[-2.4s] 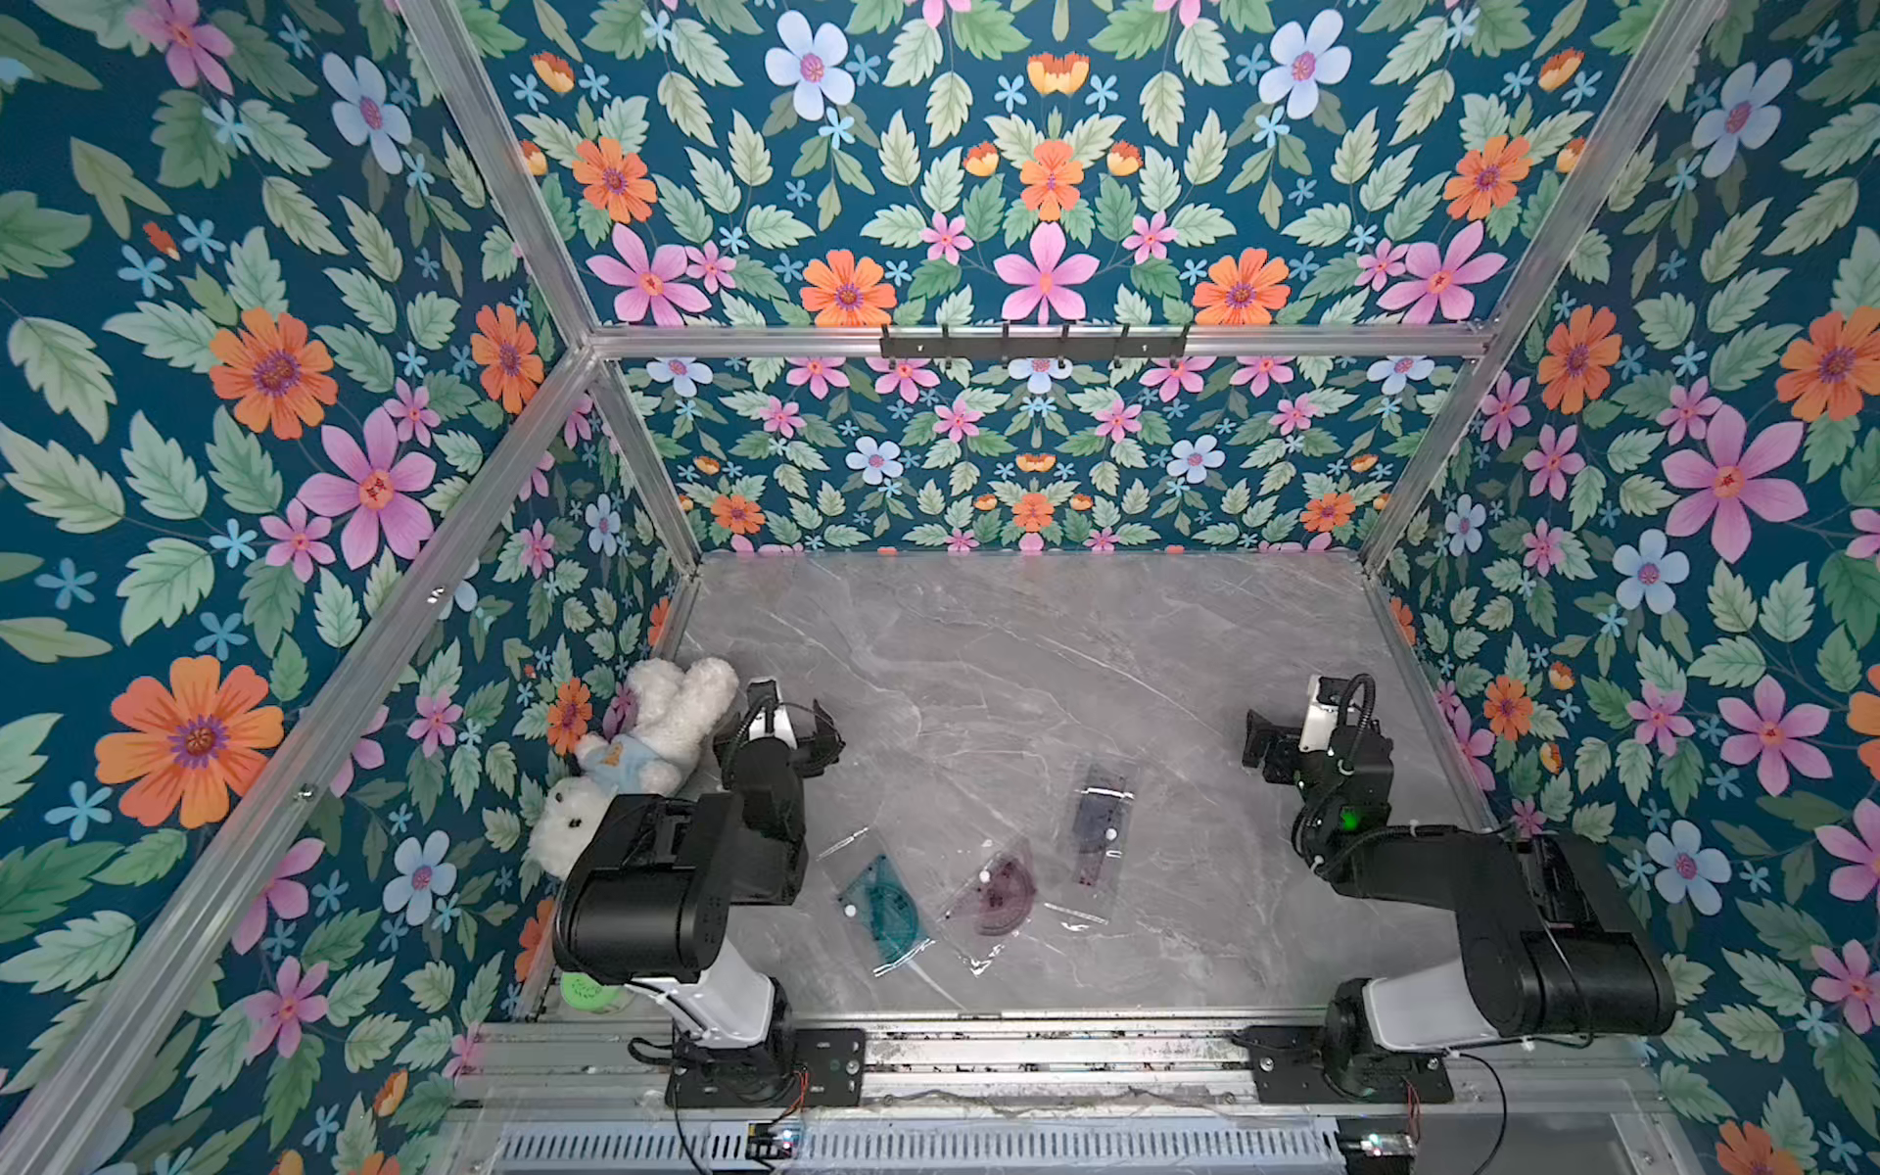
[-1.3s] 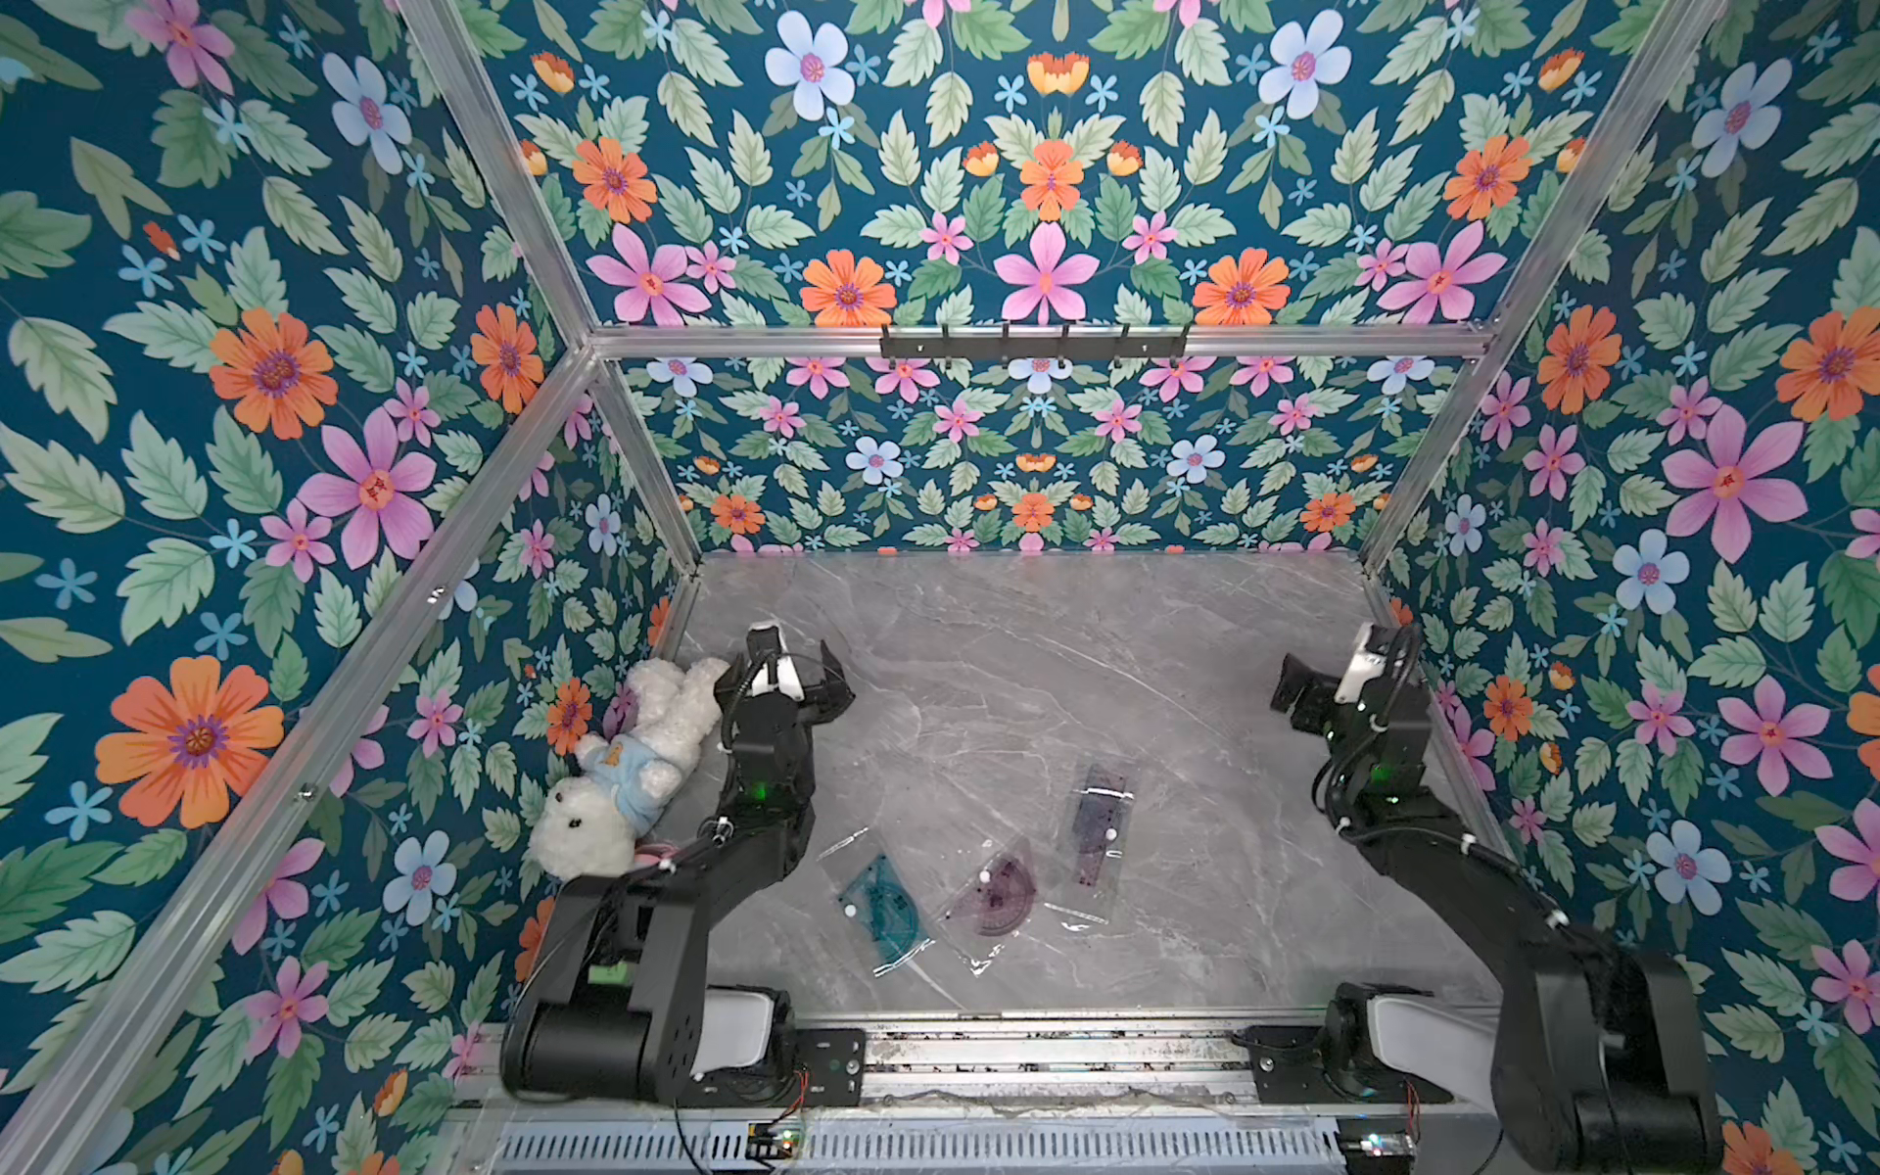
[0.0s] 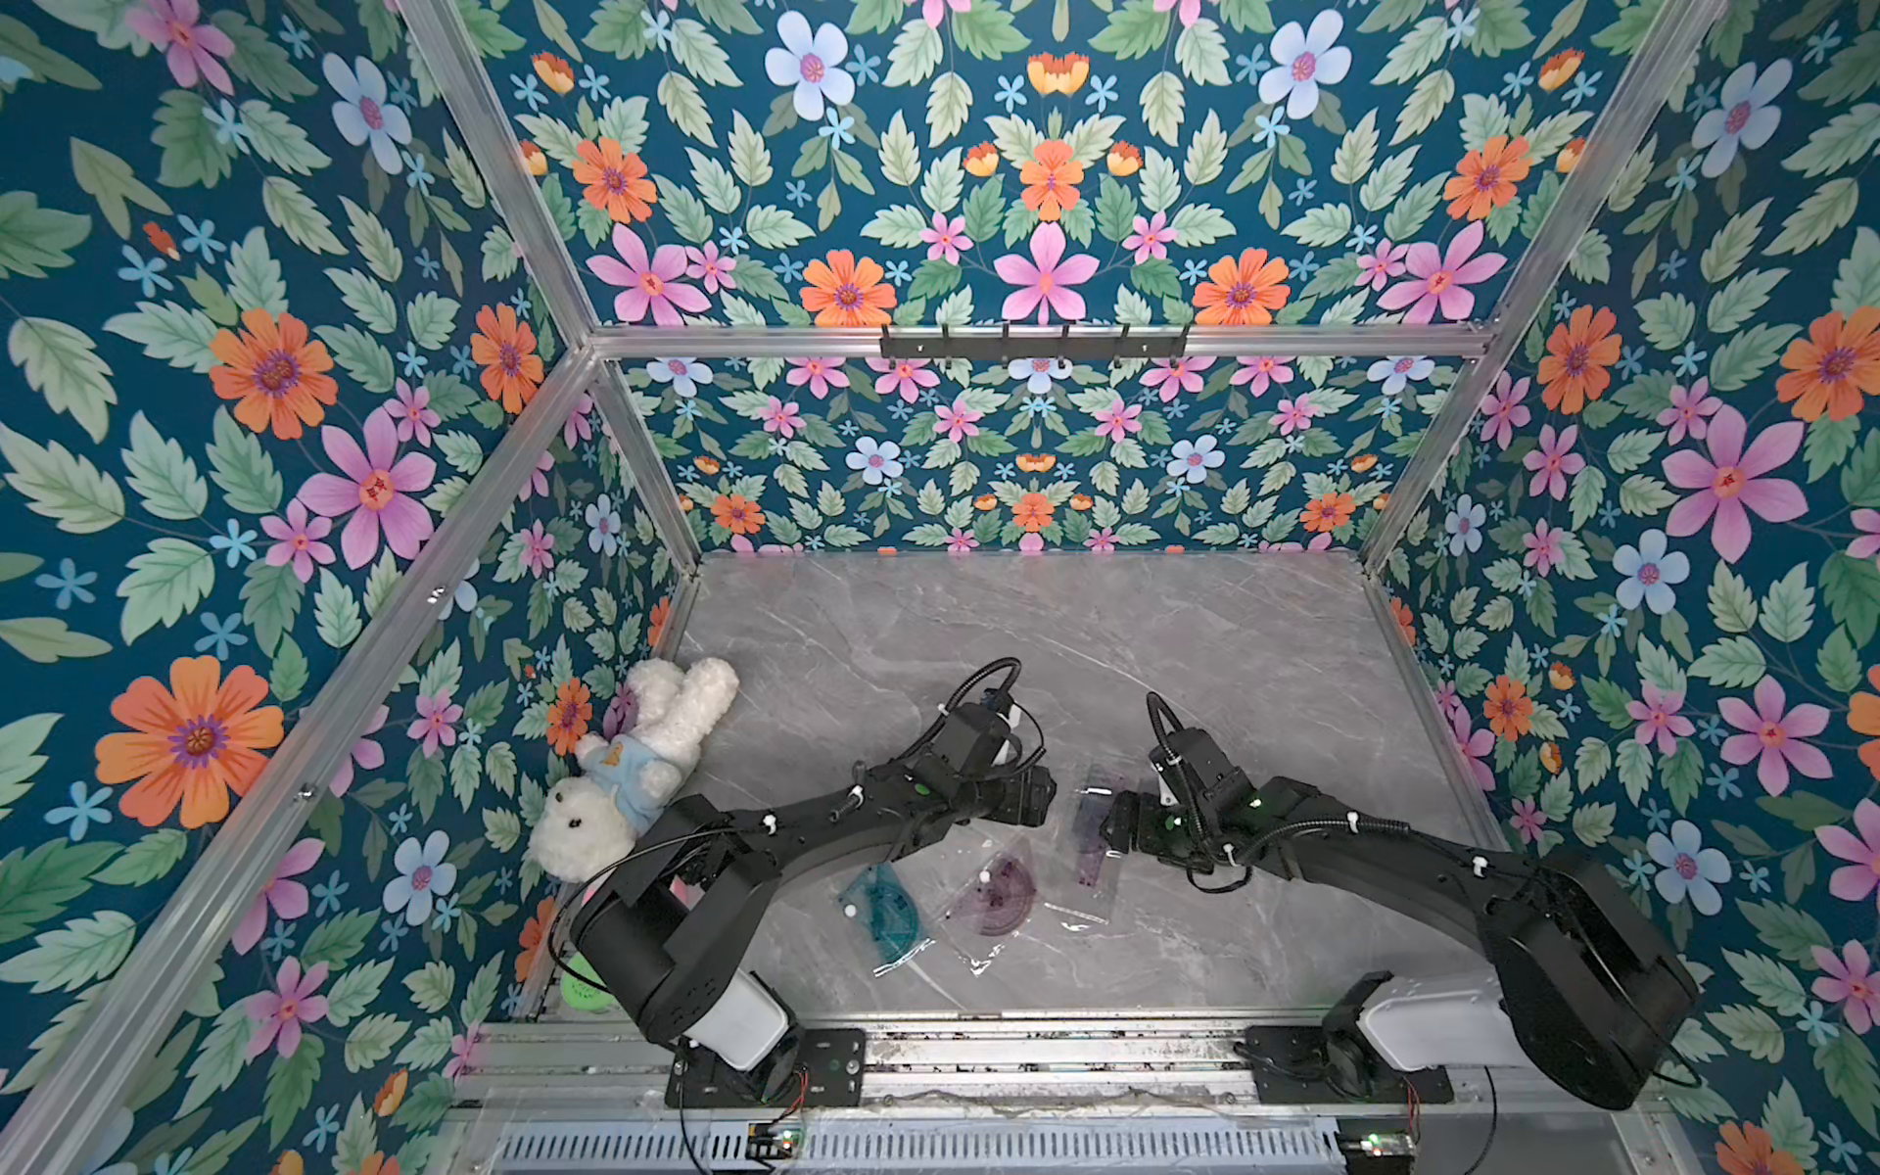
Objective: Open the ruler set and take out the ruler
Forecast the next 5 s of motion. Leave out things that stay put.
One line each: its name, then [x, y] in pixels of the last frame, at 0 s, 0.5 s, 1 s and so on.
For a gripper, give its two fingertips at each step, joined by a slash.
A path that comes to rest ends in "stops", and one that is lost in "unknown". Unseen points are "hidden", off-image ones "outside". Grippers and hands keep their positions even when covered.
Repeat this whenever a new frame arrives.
clear plastic ruler set pouch: [1096, 846] [1093, 850] [1096, 852] [1096, 854] [1103, 848] [1102, 844] [1112, 812] [1121, 790] [1114, 823] [1113, 848] [1118, 853]
grey-blue protractor: [1096, 822] [1095, 826] [1101, 829] [1101, 831] [1108, 827] [1106, 825] [1110, 795] [1110, 772] [1095, 807] [1091, 833] [1095, 838]
purple transparent triangle ruler: [1093, 846] [1091, 850] [1096, 852] [1096, 854] [1100, 850] [1104, 847] [1115, 818] [1125, 800] [1122, 833] [1122, 857] [1127, 862]
robot's left gripper: [997, 779]/[1055, 790] [1023, 795]/[1075, 806] [1049, 811]/[1096, 821] [1068, 813]/[1103, 820] [1075, 812]/[1104, 818] [1077, 812]/[1106, 817] [1068, 803]/[1099, 810] [1044, 706]/[1080, 747] [1047, 702]/[1058, 768] [1065, 754]/[1065, 809] [1078, 783]/[1077, 809]
robot's right gripper: [1102, 833]/[1156, 848] [1113, 815]/[1158, 830] [1116, 823]/[1152, 839] [1103, 820]/[1130, 831] [1101, 812]/[1116, 818] [1109, 809]/[1116, 811] [1117, 804]/[1118, 804] [1125, 777]/[1125, 777] [1115, 801]/[1115, 801] [1110, 833]/[1111, 833] [1114, 833]/[1115, 832]

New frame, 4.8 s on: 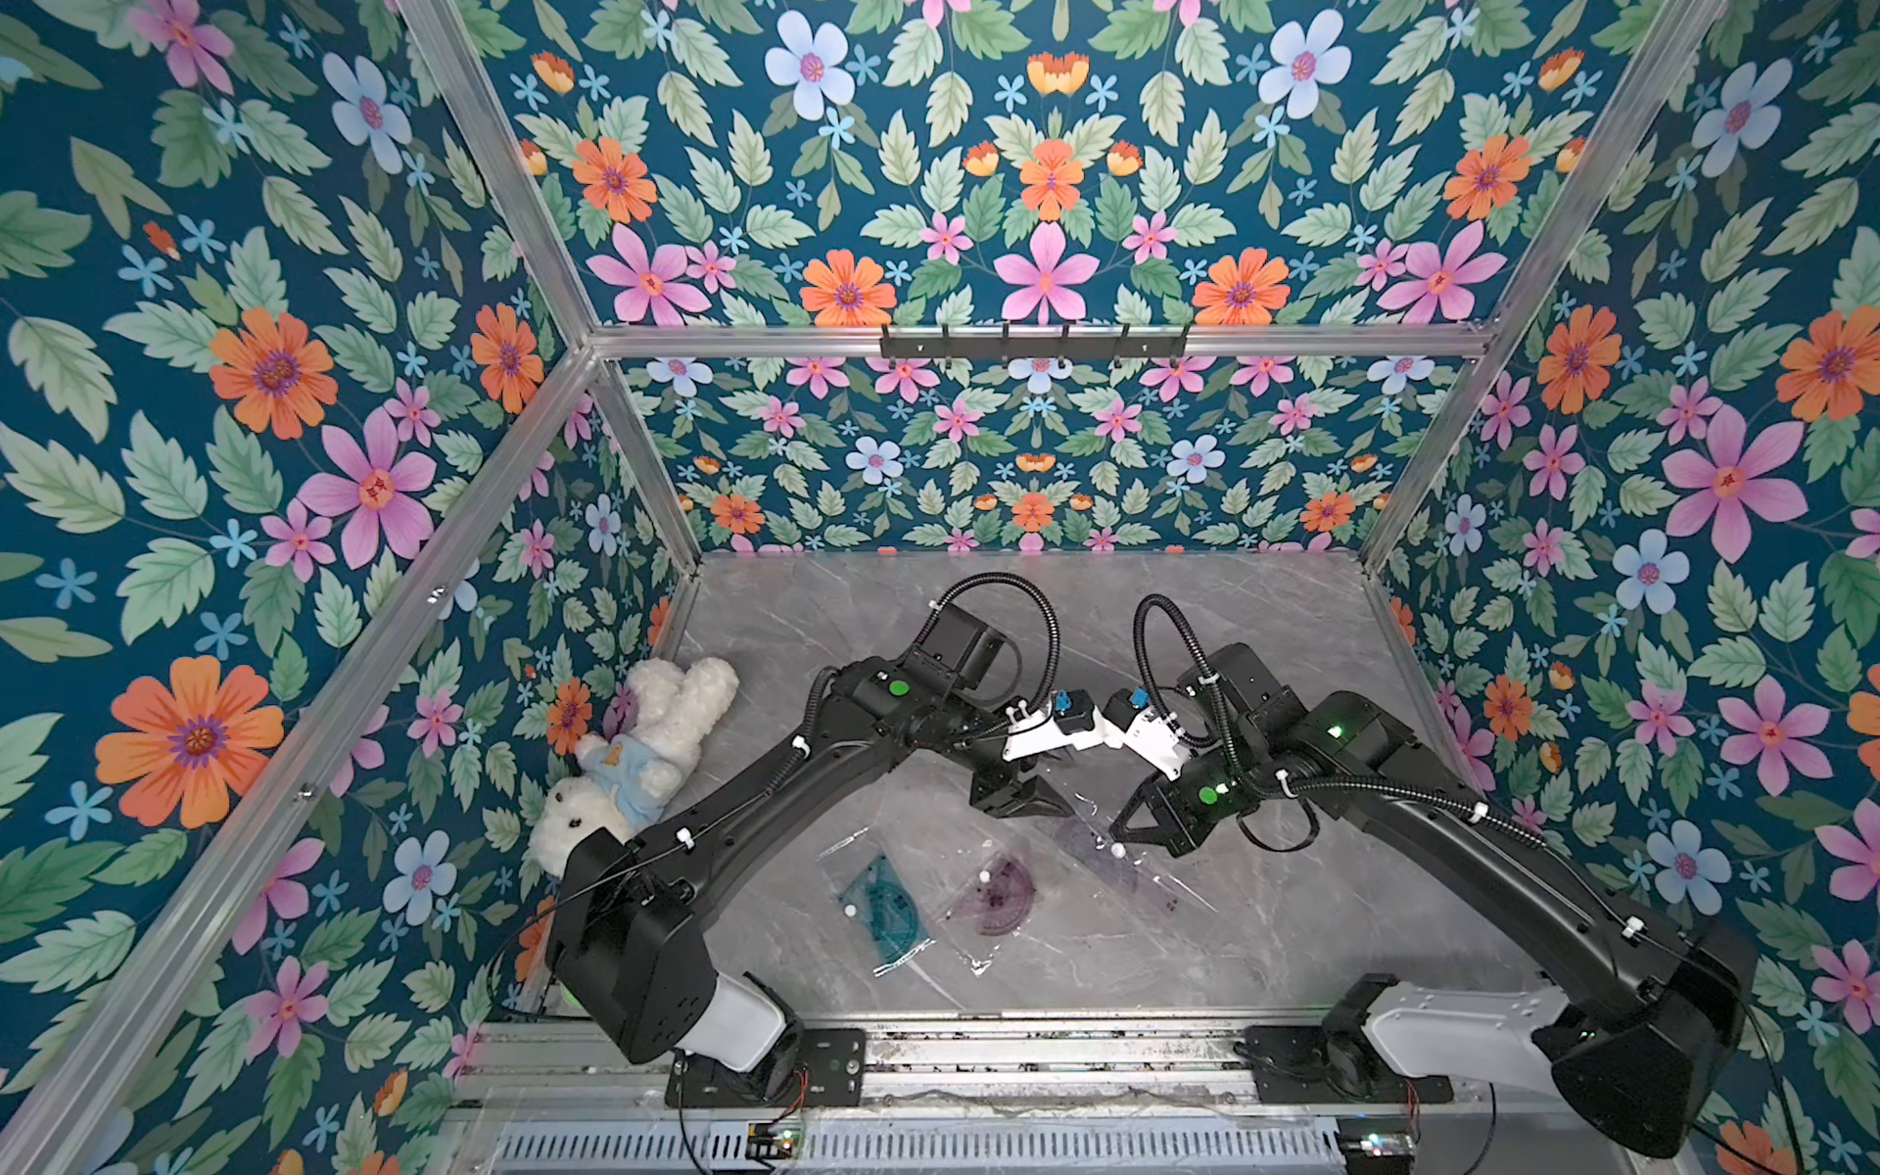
clear plastic ruler set pouch: [1116, 855] [1119, 850] [1119, 846] [1110, 787] [1102, 773] stops
grey-blue protractor: [1093, 840] [1096, 835] [1096, 828] [1090, 790] [1084, 778] stops
purple transparent triangle ruler: [1125, 864] [1128, 859] [1128, 855] [1119, 796] [1111, 779] [1104, 773] stops
robot's left gripper: [1076, 769]/[1074, 815] [1077, 790]/[1076, 810] [1078, 796]/[1078, 798] [1083, 769]/[1084, 771] [1082, 746]/[1083, 748] stops
robot's right gripper: [1112, 835]/[1113, 835] [1116, 824]/[1117, 824] [1118, 821]/[1119, 820] [1144, 787]/[1181, 758] [1133, 784]/[1174, 745] [1098, 756]/[1132, 717] [1100, 766]/[1129, 732] [1103, 744]/[1120, 726] [1098, 729]/[1099, 728] [1111, 721]/[1111, 721] [1115, 731]/[1115, 730]

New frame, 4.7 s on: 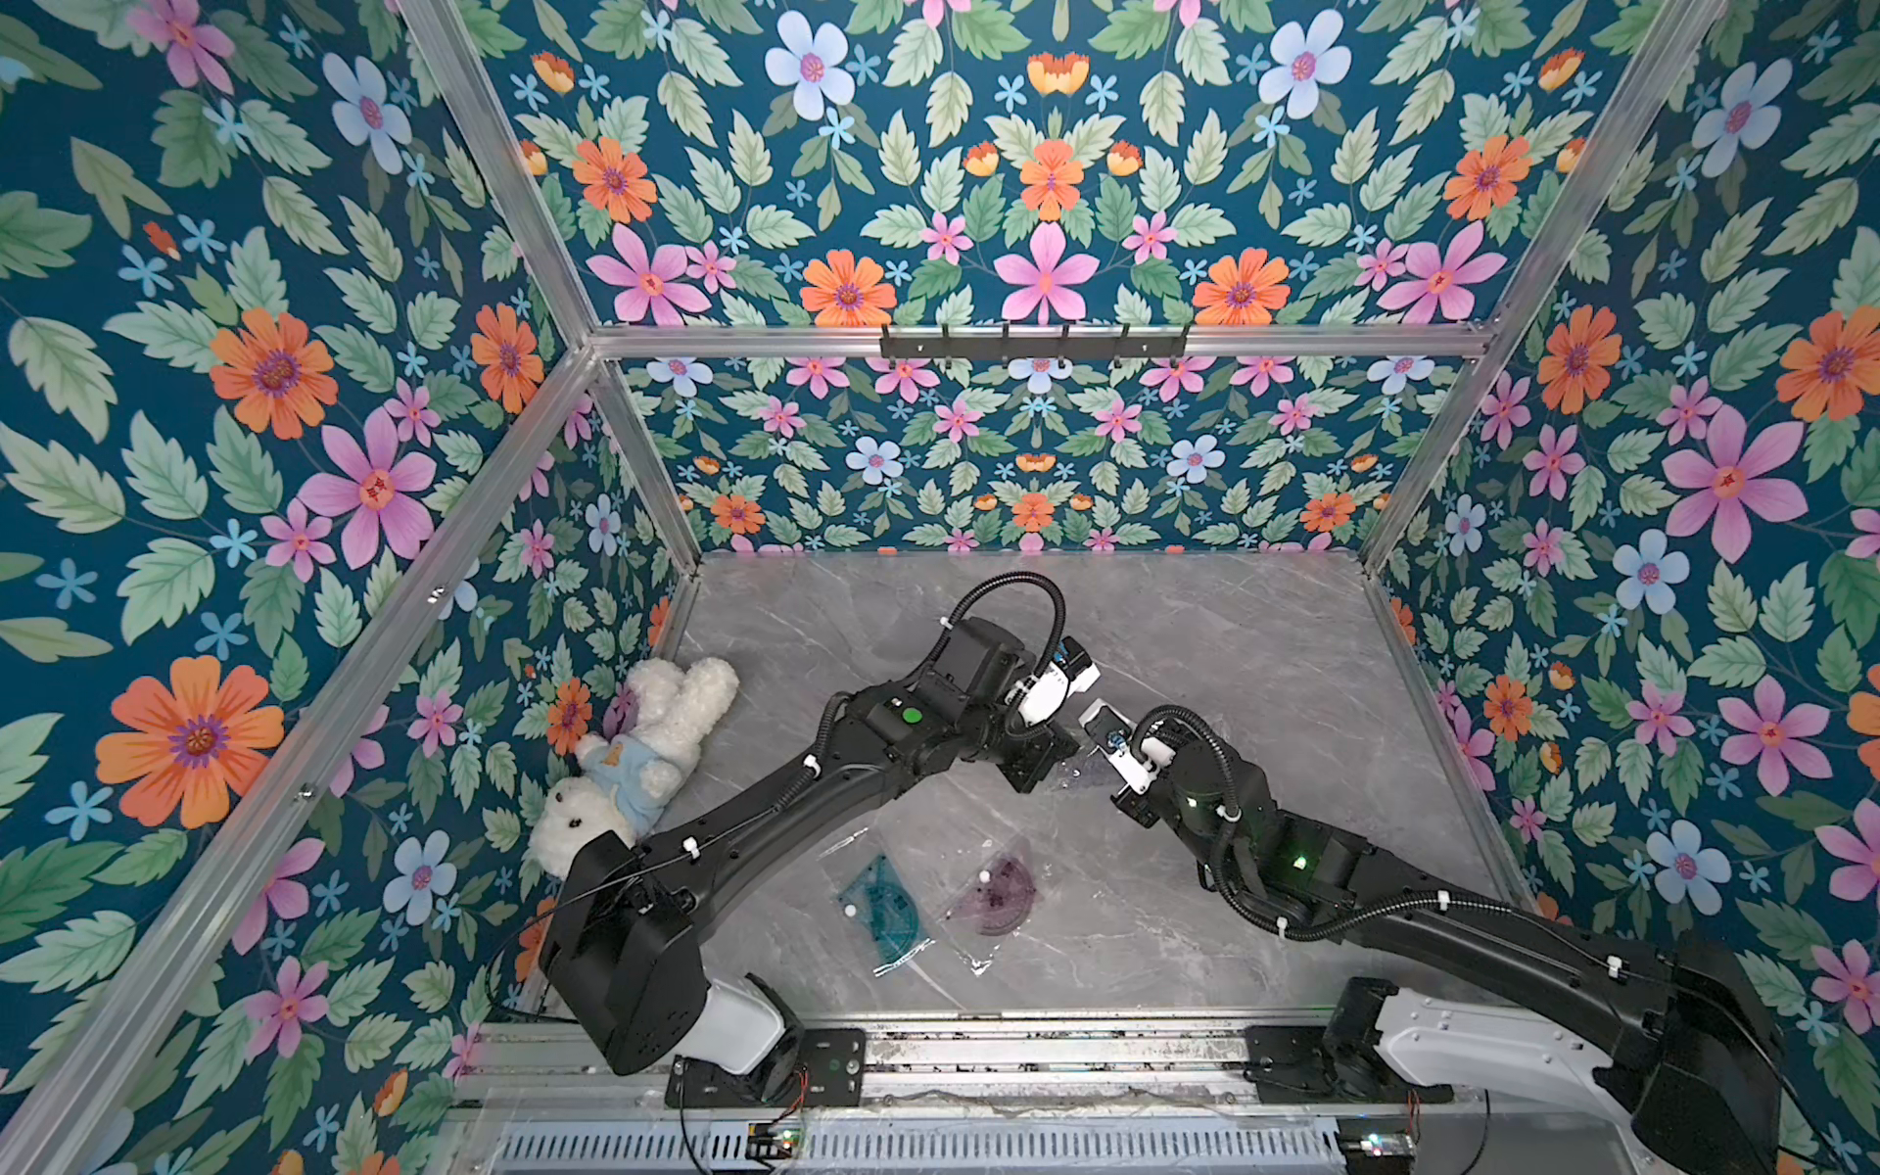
clear plastic ruler set pouch: [1099, 764] [1096, 751] [1101, 697] [1117, 621] [1140, 618] [1163, 626] [1186, 635] [1207, 647] [1227, 660] [1238, 678] [1242, 686]
grey-blue protractor: [1087, 770] [1090, 760] [1100, 704] [1109, 638] [1130, 635] [1153, 643] [1173, 654] [1188, 674] [1202, 693] [1217, 715] [1224, 724]
purple transparent triangle ruler: [1101, 767] [1102, 754] [1107, 695] [1120, 621] [1143, 618] [1166, 626] [1189, 635] [1210, 649] [1230, 662] [1245, 684] [1250, 695]
robot's left gripper: [1074, 750]/[1075, 752] [1066, 755]/[1067, 756] [1056, 712]/[1058, 712] [1056, 656]/[1057, 657] [1080, 651]/[1081, 652] [1102, 665]/[1103, 665] [1116, 672]/[1118, 672] [1117, 670]/[1128, 674] [1047, 657]/[1086, 681] [1050, 621]/[1114, 658] [1103, 640]/[1157, 692]
robot's right gripper: [1114, 725]/[1115, 724] [1108, 727]/[1136, 703] [1197, 721]/[1262, 700] [1170, 724]/[1204, 727] [1159, 692]/[1177, 689] [1153, 652]/[1167, 647] [1154, 647]/[1160, 645] [1167, 646]/[1169, 645] [1198, 665]/[1200, 665] [1216, 700]/[1218, 700] [1209, 720]/[1212, 720]

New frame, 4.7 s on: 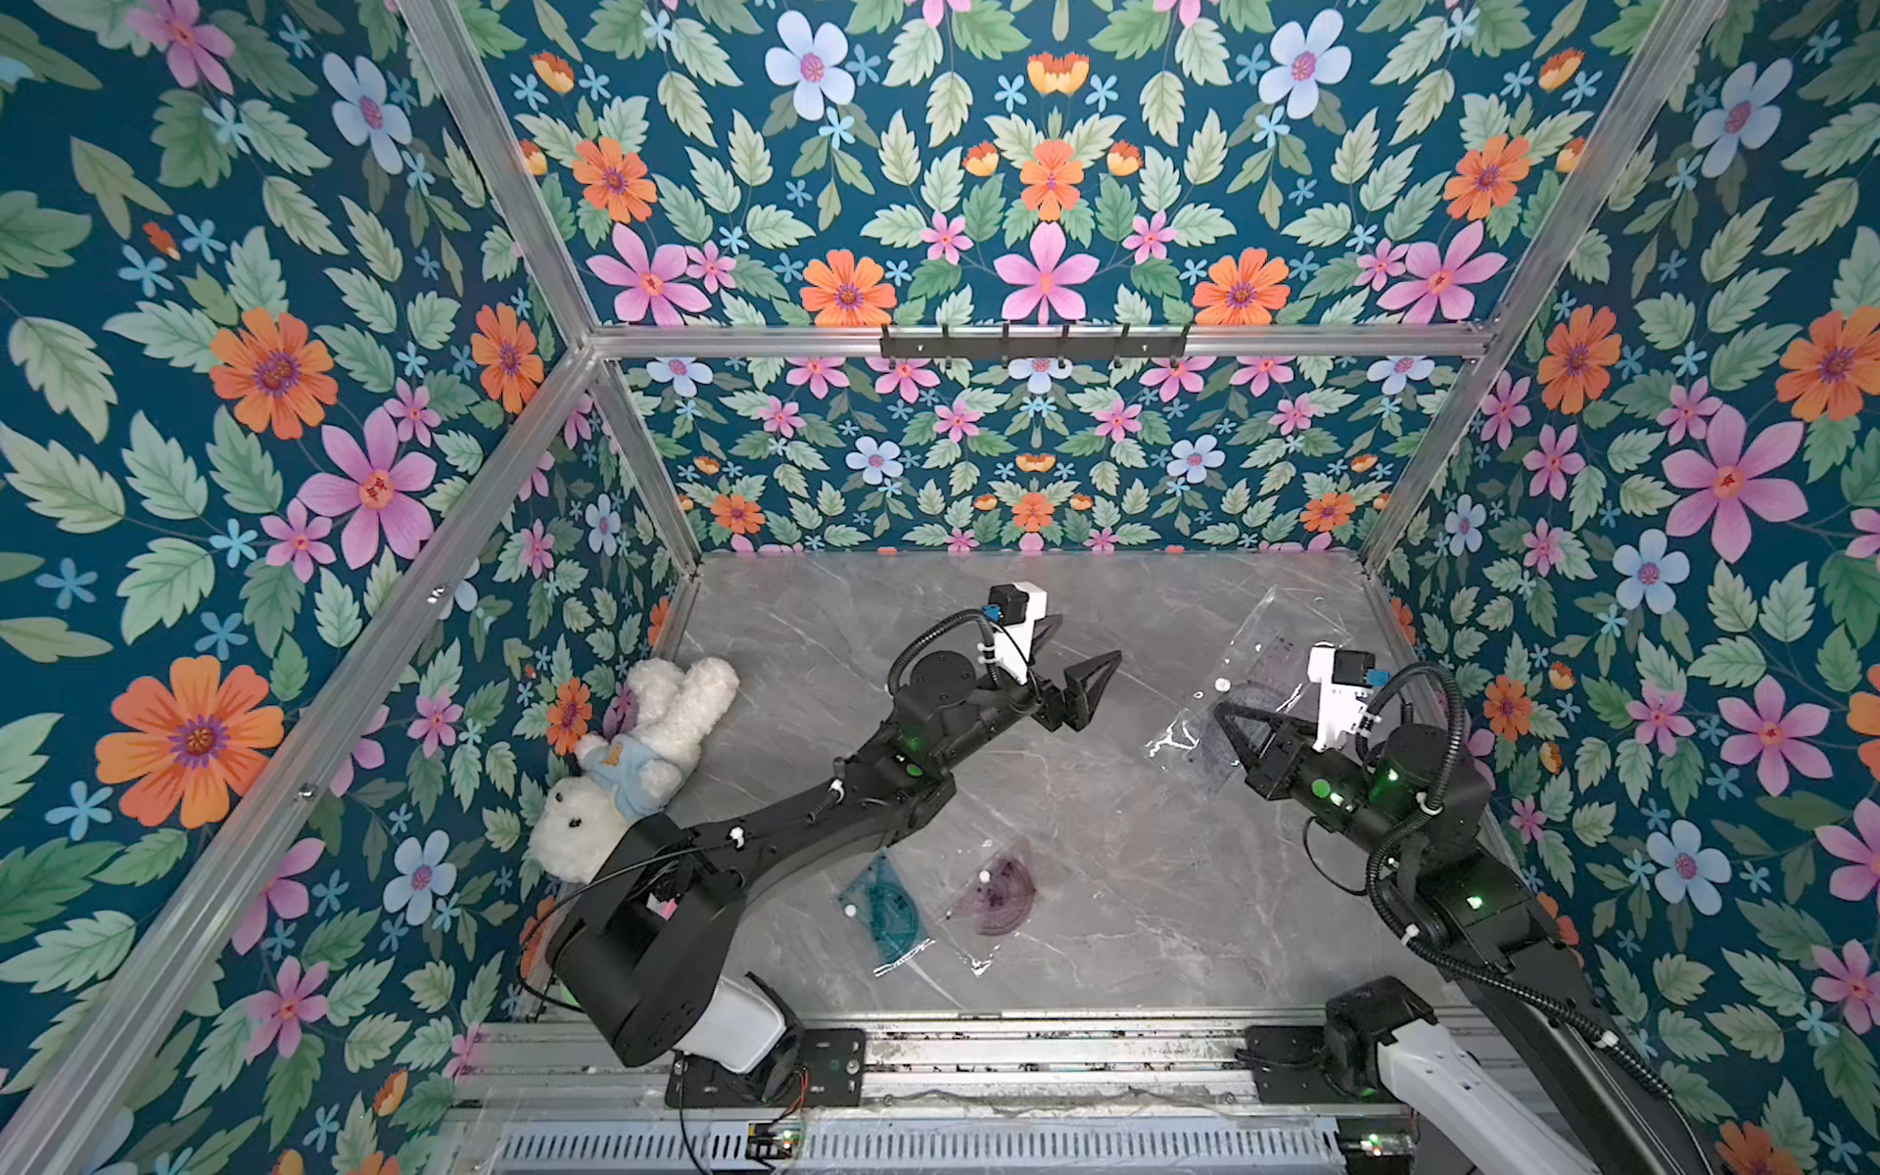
clear plastic ruler set pouch: [1240, 684] [1243, 687] [1246, 689] [1249, 690] [1252, 690] [1254, 690] [1253, 689] [1240, 687] [1209, 698] [1164, 707] [1166, 696]
grey-blue protractor: [1222, 723] [1224, 725] [1226, 727] [1228, 728] [1231, 728] [1234, 728] [1232, 724] [1220, 715] [1192, 710] [1149, 716] [1151, 708]
purple transparent triangle ruler: [1249, 693] [1251, 696] [1253, 698] [1255, 699] [1258, 699] [1260, 699] [1258, 698] [1246, 694] [1214, 699] [1163, 710] [1163, 699]
robot's left gripper: [1065, 620]/[1121, 655] [1086, 643]/[1141, 695] [1152, 675]/[1196, 738] [1169, 677]/[1198, 716] [1175, 672]/[1203, 706] [1193, 681]/[1207, 697] [1202, 688]/[1204, 690] [1183, 692]/[1185, 694] [1154, 677]/[1155, 678] [1126, 702]/[1127, 703] [1126, 690]/[1128, 691]
robot's right gripper: [1217, 708]/[1219, 709] [1206, 727]/[1209, 728] [1203, 726]/[1206, 726] [1210, 725]/[1213, 725] [1211, 723]/[1214, 724] [1212, 719]/[1215, 719] [1215, 718]/[1218, 718] [1212, 719]/[1215, 718] [1205, 725]/[1242, 727] [1197, 723]/[1223, 731] [1160, 713]/[1175, 719]

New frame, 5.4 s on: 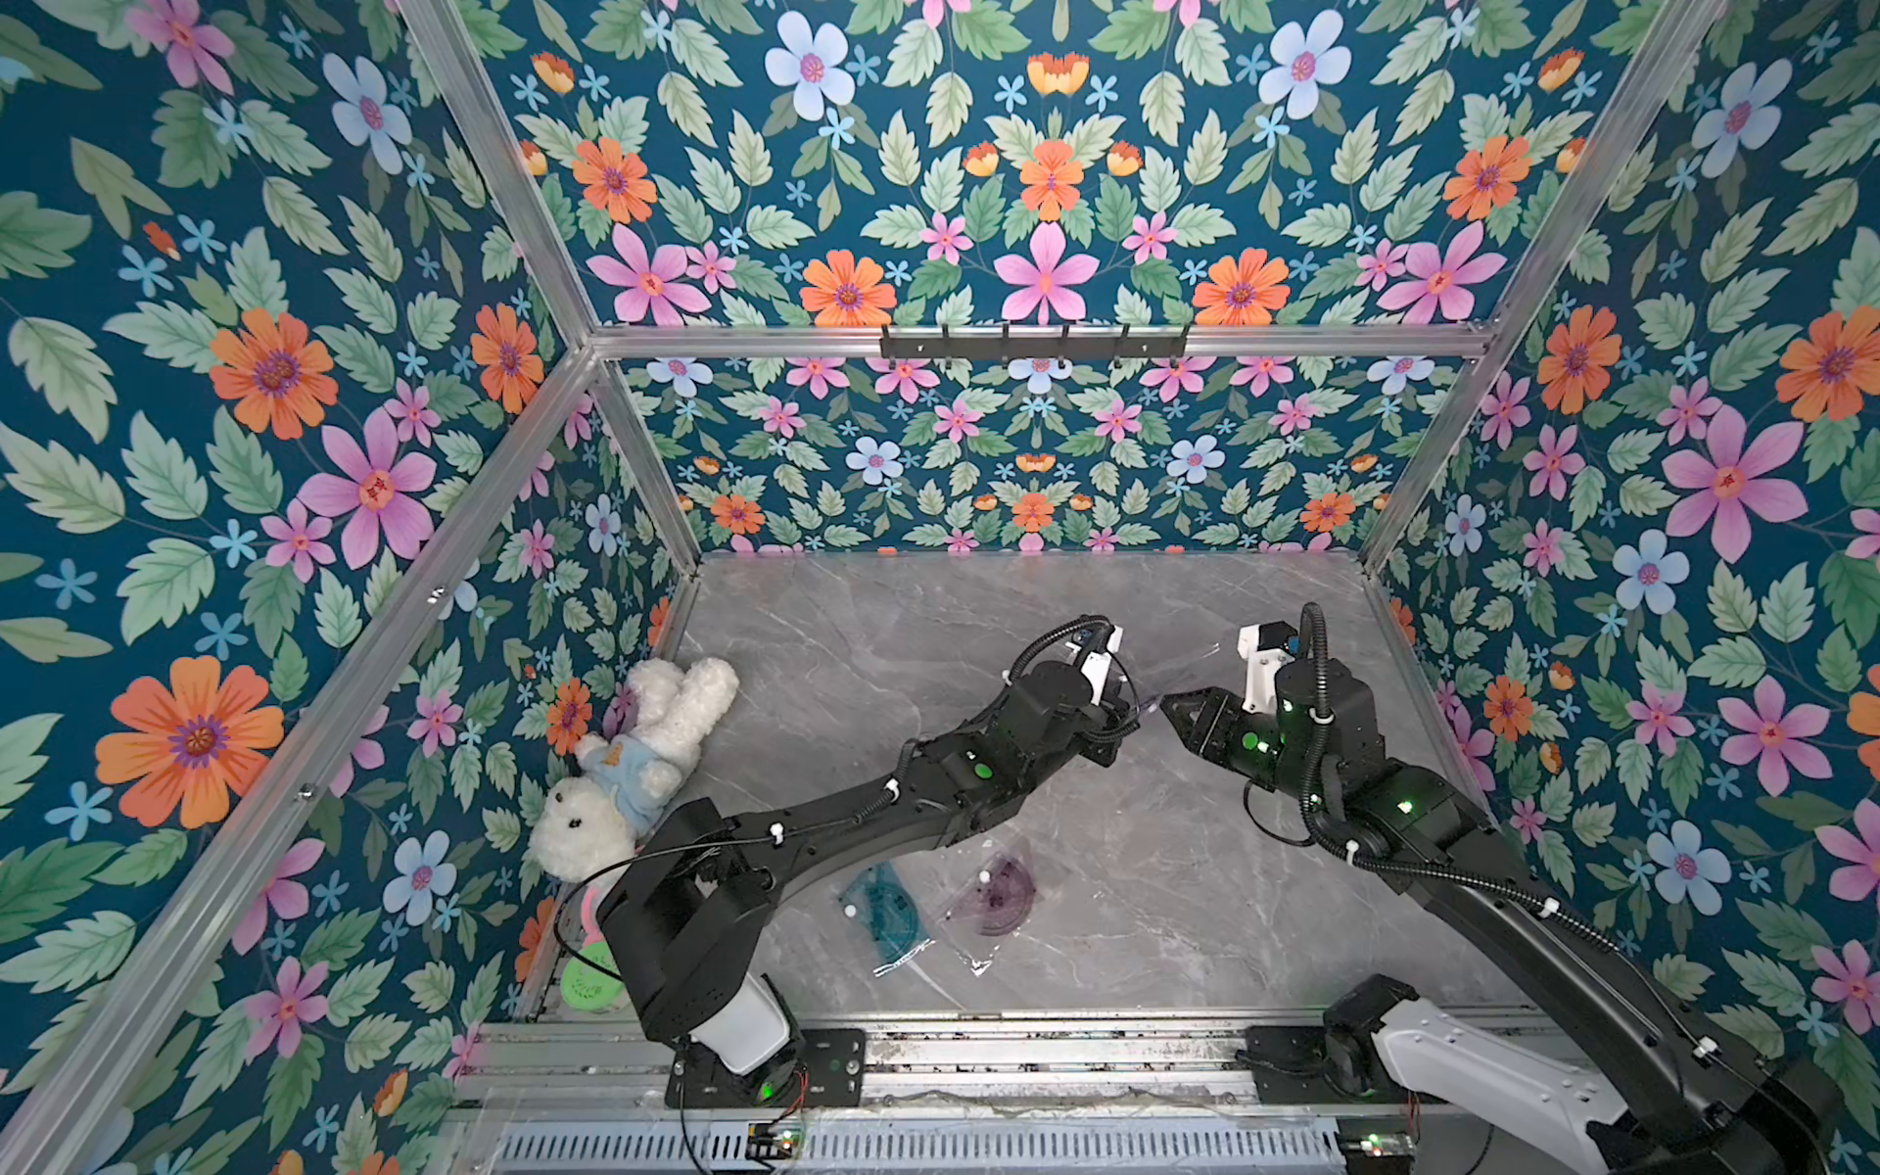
clear plastic ruler set pouch: [1169, 684] [1172, 687] [1169, 693] [1169, 693] [1171, 693] [1156, 678] [1118, 656] [1070, 633] [1052, 628] [1015, 617] [983, 601]
grey-blue protractor: [1155, 699] [1155, 702] [1151, 705] [1152, 705] [1153, 705] [1143, 697] [1153, 698] [1190, 734] [1173, 723] [1132, 653] [1082, 639]
purple transparent triangle ruler: [1163, 690] [1163, 693] [1160, 696] [1161, 696] [1162, 696] [1144, 684] [1108, 667] [1062, 647] [1043, 642] [1008, 633] [977, 619]
robot's left gripper: [1116, 685]/[1118, 686] [1121, 688]/[1123, 689] [1122, 690]/[1124, 691] [1124, 688]/[1126, 689] [1132, 688]/[1134, 689] [1109, 679]/[1111, 679] [1077, 671]/[1079, 672] [1023, 650]/[1025, 651] [1015, 651]/[1017, 652] [958, 634]/[960, 634] [944, 626]/[947, 626]
robot's right gripper: [1163, 701]/[1175, 707] [1148, 698]/[1152, 700] [1138, 701]/[1152, 708] [1133, 706]/[1144, 712] [1132, 706]/[1136, 708] [1143, 703]/[1144, 703] [1175, 697]/[1175, 697] [1228, 725]/[1228, 725] [1192, 724]/[1192, 724] [1138, 637]/[1138, 638] [1099, 624]/[1100, 625]

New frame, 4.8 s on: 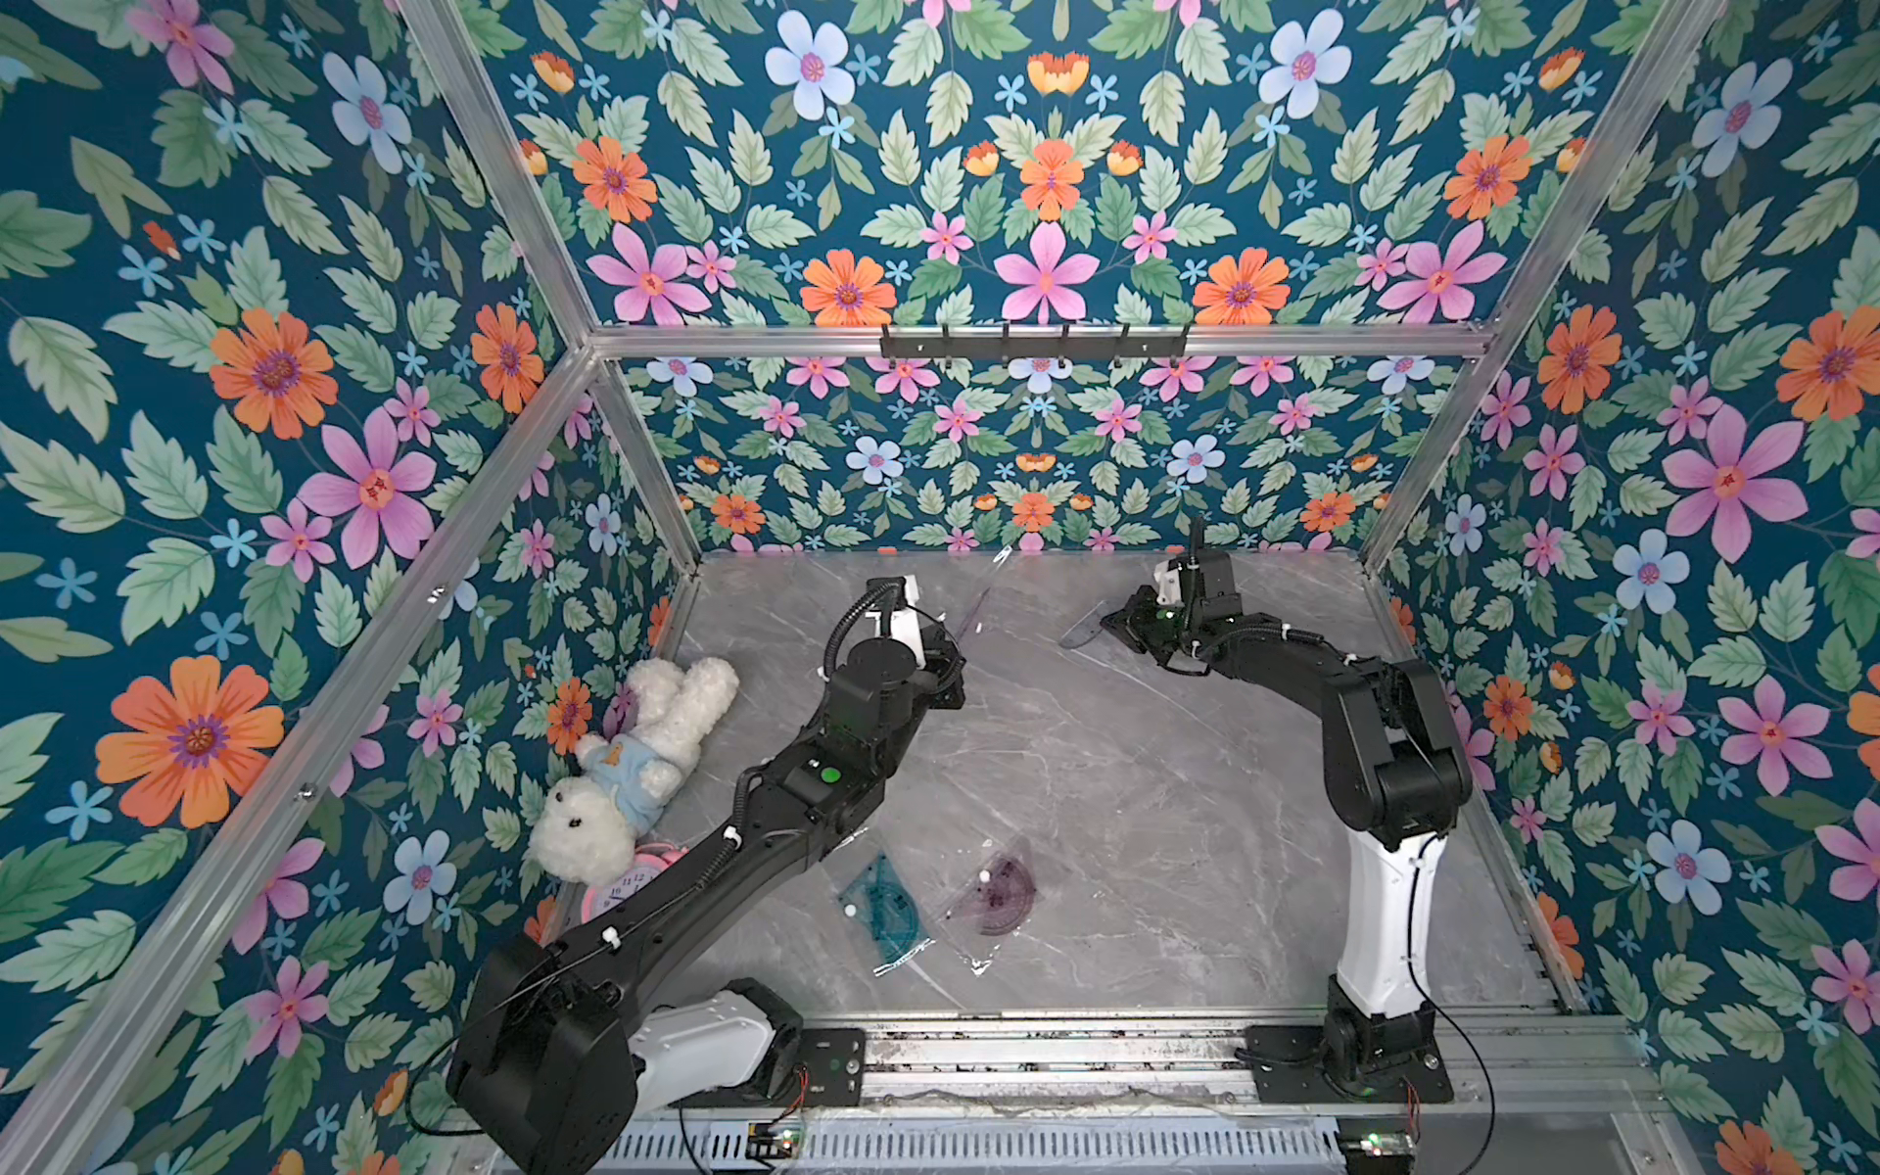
clear plastic ruler set pouch: [978, 599] [994, 604] [1019, 618] [1048, 620] [1058, 620] [1066, 622] [1071, 623] [1057, 627] [1035, 631] [1022, 634] [1017, 636]
purple transparent triangle ruler: [972, 617] [985, 622] [1010, 633] [1039, 634] [1049, 634] [1058, 636] [1064, 639] [1078, 654] [1123, 661] [1164, 661] [1169, 668]
robot's left gripper: [941, 628]/[943, 628] [951, 630]/[953, 630] [979, 646]/[981, 646] [1013, 644]/[1014, 644] [1026, 645]/[1028, 646] [1038, 643]/[1040, 643] [1050, 639]/[1052, 639] [1035, 644]/[1037, 644] [1004, 632]/[1006, 632] stops
robot's right gripper: [1105, 620]/[1106, 620] [1105, 640]/[1114, 653] [1113, 627]/[1127, 639] [1067, 638]/[1075, 643] [1050, 651]/[1060, 657] [1042, 658]/[1054, 667] [1043, 664]/[1049, 668] [1065, 659]/[1066, 660] [1125, 663]/[1125, 664] [1153, 670]/[1154, 671] [1166, 657]/[1167, 658]

